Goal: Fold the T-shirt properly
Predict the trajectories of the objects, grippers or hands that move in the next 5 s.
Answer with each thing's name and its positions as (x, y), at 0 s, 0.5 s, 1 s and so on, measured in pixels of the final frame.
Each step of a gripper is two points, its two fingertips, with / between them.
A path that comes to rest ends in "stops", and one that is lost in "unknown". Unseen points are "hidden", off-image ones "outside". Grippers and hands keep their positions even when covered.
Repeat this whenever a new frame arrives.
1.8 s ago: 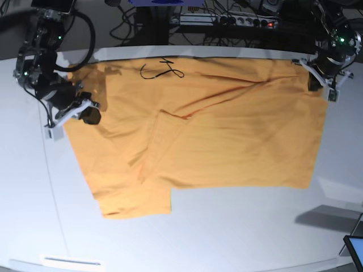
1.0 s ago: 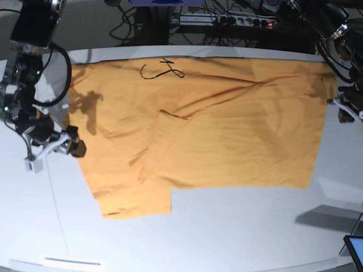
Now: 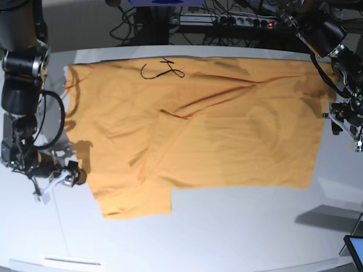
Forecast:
robot's left gripper: (348, 130)/(333, 129) (346, 128)/(331, 127) (346, 128)/(331, 127) (346, 128)/(331, 127) (346, 127)/(331, 127) (342, 136)/(328, 137) (337, 156)/(315, 163) (316, 176)/(295, 183) (329, 161)/(309, 169) (313, 166)/(294, 175) (308, 164)/(289, 173)
robot's right gripper: (83, 179)/(65, 173) (91, 182)/(73, 175) (95, 177)/(77, 171) (109, 176)/(91, 169) (102, 162)/(102, 161) stops

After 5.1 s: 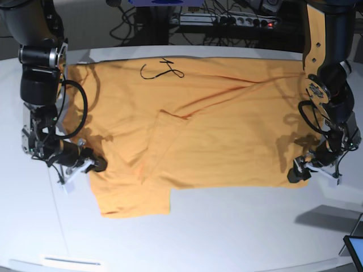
orange T-shirt: (192, 128) (191, 128) (193, 124) (196, 121) (199, 122) (195, 125) (194, 123) (196, 117) (195, 112) (193, 105) (193, 104)
robot's left gripper: (306, 165)/(287, 174) (295, 165)/(286, 169) (296, 160)/(296, 161) (308, 153)/(307, 153) (317, 162)/(316, 162) (319, 167)/(318, 167) (323, 158)/(322, 157) (331, 144)/(329, 143) (328, 126)/(327, 126) (324, 110)/(323, 110) (322, 93)/(321, 93)
robot's right gripper: (103, 161)/(103, 161) (103, 161)/(103, 161) (104, 161)/(103, 161) (103, 160)/(103, 160) (100, 166)/(99, 166) (96, 183)/(95, 183) (89, 180)/(88, 180) (89, 170)/(88, 170) (90, 153)/(89, 153) (85, 140)/(84, 140) (90, 127)/(90, 127)

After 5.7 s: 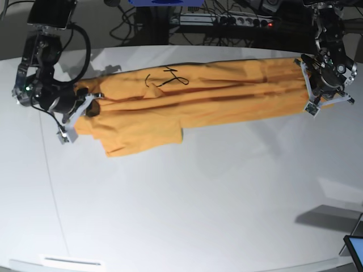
orange T-shirt: (193, 102) (194, 101) (196, 100) (197, 99) (198, 99) (198, 99) (198, 99) (201, 99) (206, 101) stops
robot's left gripper: (315, 87)/(314, 87) (321, 89)/(320, 88) (325, 88)/(324, 87) (329, 91)/(321, 85) (332, 98)/(321, 90) (319, 100)/(319, 100) (313, 95)/(313, 95) (310, 77)/(310, 77) (310, 85)/(309, 85) (307, 87)/(307, 87) (307, 87)/(307, 87)
robot's right gripper: (96, 112)/(95, 112) (96, 110)/(95, 110) (101, 110)/(87, 109) (77, 125)/(62, 118) (82, 138)/(69, 130) (109, 136)/(101, 135) (120, 123)/(119, 123) (124, 106)/(124, 106) (115, 109)/(115, 109) (107, 120)/(107, 120) (100, 130)/(100, 130)

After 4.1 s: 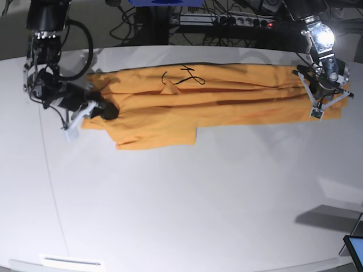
orange T-shirt: (207, 101) (207, 101) (207, 101) (207, 103) (206, 108) (200, 116) (190, 126) (187, 124) (185, 122) stops
robot's left gripper: (309, 86)/(309, 86) (307, 87)/(307, 87) (307, 87)/(307, 87) (306, 87)/(306, 87) (305, 89)/(305, 89) (301, 104)/(301, 104) (285, 119)/(285, 119) (289, 113)/(289, 113) (298, 114)/(297, 114) (322, 129)/(305, 122) (331, 126)/(314, 119)
robot's right gripper: (112, 115)/(112, 115) (106, 119)/(106, 119) (100, 123)/(99, 123) (124, 99)/(124, 99) (124, 106)/(124, 106) (109, 117)/(109, 117) (97, 131)/(96, 131) (93, 131)/(93, 131) (93, 123)/(93, 123) (101, 148)/(90, 144) (104, 177)/(85, 171)

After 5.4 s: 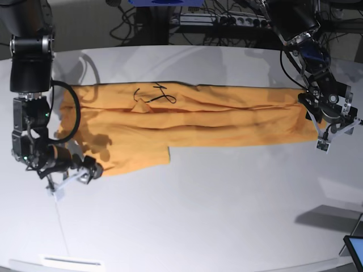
orange T-shirt: (183, 121) (183, 121) (183, 121) (183, 121) (184, 121) (184, 121) (184, 120) (184, 120) (184, 119) (188, 117) (189, 116)
robot's left gripper: (337, 122)/(319, 115) (337, 115)/(320, 109) (340, 114)/(322, 108) (339, 111)/(322, 105) (339, 111)/(322, 106) (339, 112)/(322, 106) (339, 112)/(322, 106) (338, 113)/(321, 107) (338, 115)/(321, 109) (336, 119)/(319, 113) (337, 119)/(320, 113)
robot's right gripper: (99, 175)/(81, 167) (101, 168)/(84, 161) (106, 170)/(89, 163) (101, 171)/(84, 166) (108, 171)/(90, 166) (117, 169)/(103, 165) (110, 162)/(109, 162) (112, 169)/(111, 170) (102, 160)/(101, 160) (104, 144)/(103, 144) (103, 127)/(102, 127)

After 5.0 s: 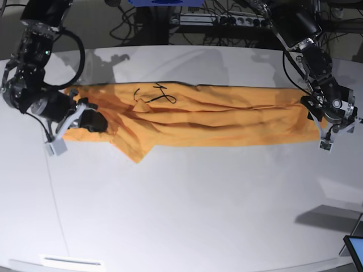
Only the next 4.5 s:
robot's left gripper: (337, 119)/(320, 113) (338, 119)/(321, 113) (337, 119)/(321, 113) (338, 117)/(321, 111) (344, 118)/(327, 112) outside/(350, 111) (362, 93)/(356, 92) outside/(358, 93) outside/(343, 99) (347, 89)/(330, 94)
robot's right gripper: (103, 127)/(102, 127) (105, 107)/(104, 107) (104, 116)/(103, 116) (103, 113)/(94, 113) (88, 121)/(65, 120) (109, 121)/(108, 121) (130, 123)/(130, 123) (133, 113)/(133, 113) stops

